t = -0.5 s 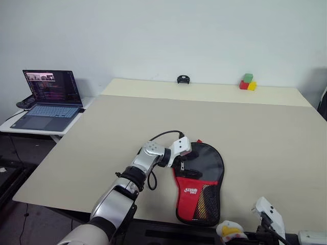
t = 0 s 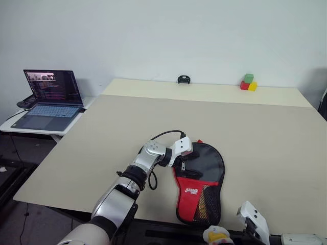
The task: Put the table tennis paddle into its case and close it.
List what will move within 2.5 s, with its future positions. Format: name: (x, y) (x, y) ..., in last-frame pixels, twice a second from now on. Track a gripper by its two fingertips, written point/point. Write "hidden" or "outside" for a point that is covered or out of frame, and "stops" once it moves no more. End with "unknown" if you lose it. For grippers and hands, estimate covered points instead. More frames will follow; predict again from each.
white and yellow plush zipper charm: (217, 238) (213, 239) (202, 238) (204, 239) (198, 235) (200, 236)
left gripper: (203, 175)/(199, 155) (203, 175)/(199, 155) (206, 176)/(202, 155) (189, 165)/(183, 146) (168, 152)/(158, 136) (158, 144)/(146, 130)
right gripper: (213, 236)/(214, 233) (210, 243)/(215, 228) (219, 179)/(228, 161) (224, 159)/(234, 144) (230, 143)/(240, 132) (237, 137)/(248, 128)

